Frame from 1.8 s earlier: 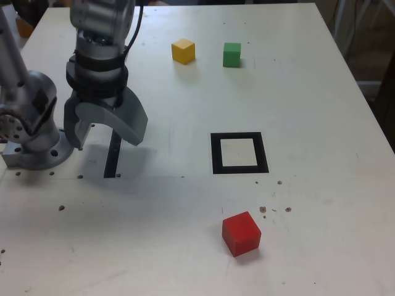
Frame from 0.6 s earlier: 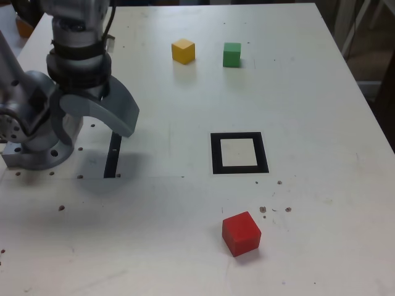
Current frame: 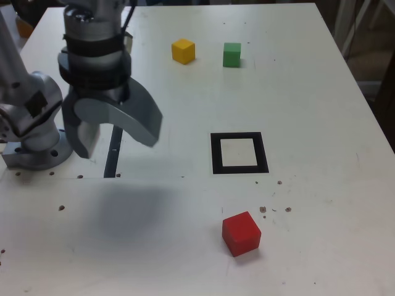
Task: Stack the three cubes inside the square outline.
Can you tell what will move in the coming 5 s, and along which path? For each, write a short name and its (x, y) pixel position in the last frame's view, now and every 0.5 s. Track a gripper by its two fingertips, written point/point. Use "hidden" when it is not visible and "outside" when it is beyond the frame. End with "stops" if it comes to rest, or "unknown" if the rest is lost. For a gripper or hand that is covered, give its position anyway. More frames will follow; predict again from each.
red cube: (241, 234) (241, 234) (241, 234) (241, 234) (241, 234) (241, 234) (245, 233) (246, 206) (234, 140) (225, 125) (233, 134)
gripper: (156, 157)/(94, 147) (205, 177)/(136, 174) (237, 200)/(167, 202) (257, 233)/(192, 243) (267, 226)/(214, 239) (249, 237)/(217, 245) (246, 240)/(229, 245) (239, 219)/(229, 221) (236, 142)/(227, 141) (221, 130)/(212, 130) (231, 142)/(223, 142)

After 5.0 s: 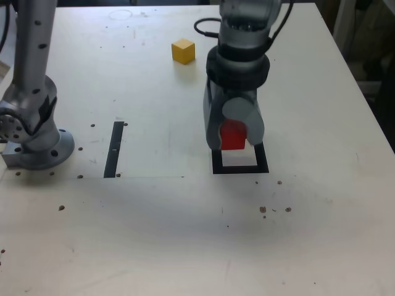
red cube: (233, 134) (235, 140) (235, 145) (232, 147) stops
gripper: (231, 142)/(223, 142) (241, 151)/(228, 150) (257, 156)/(223, 154) (267, 157)/(215, 152) (241, 85)/(188, 80) (209, 49)/(161, 36) (205, 47)/(163, 33) (204, 56)/(164, 43) (205, 64)/(167, 52) (199, 66)/(174, 59) (191, 64)/(174, 60)

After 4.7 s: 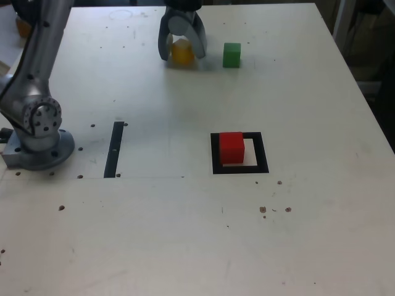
yellow cube: (183, 52) (182, 52) (182, 52) (182, 39) (192, 37) (206, 56) (220, 80) (231, 101) (231, 111) (231, 121) (231, 129)
gripper: (196, 65)/(174, 60) (188, 63)/(175, 60) (186, 62)/(177, 60) (183, 51)/(177, 50) (196, 42)/(188, 41) (207, 81)/(198, 80) (227, 106)/(217, 105) (231, 114)/(221, 114) (229, 132)/(219, 132) (234, 137)/(223, 136) (232, 140)/(221, 139)

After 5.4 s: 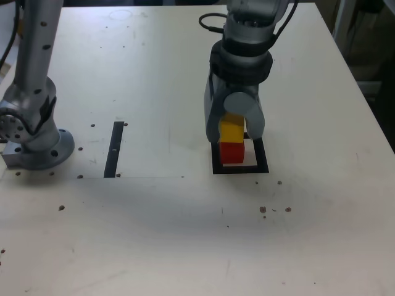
gripper: (233, 137)/(222, 136) (236, 141)/(222, 139) (269, 141)/(218, 136) (265, 138)/(211, 131) (256, 95)/(202, 86) (251, 39)/(202, 34) (252, 38)/(209, 31) (253, 56)/(215, 47) (244, 68)/(216, 61) (236, 61)/(222, 59) (234, 64)/(224, 62)

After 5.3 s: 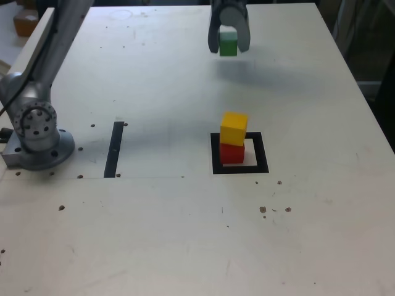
green cube: (228, 44) (215, 29) (204, 57) (211, 89) (227, 103) (231, 104) (231, 104) (232, 109) (235, 111) stops
gripper: (233, 52)/(224, 51) (225, 33)/(214, 31) (200, 68)/(187, 65) (217, 99)/(203, 96) (235, 113)/(221, 109) (238, 113)/(224, 109) (238, 115)/(221, 110) (264, 128)/(221, 113) (278, 129)/(222, 110) (271, 93)/(209, 80) (180, 86)/(121, 73)

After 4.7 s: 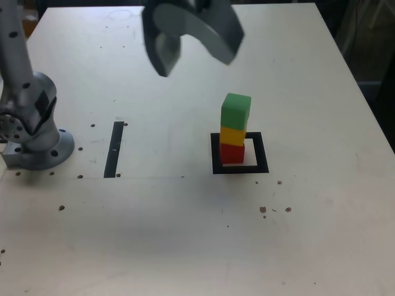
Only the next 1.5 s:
gripper: (238, 80)/(175, 68) (166, 109)/(109, 95) (142, 143)/(87, 130) (144, 143)/(89, 134)

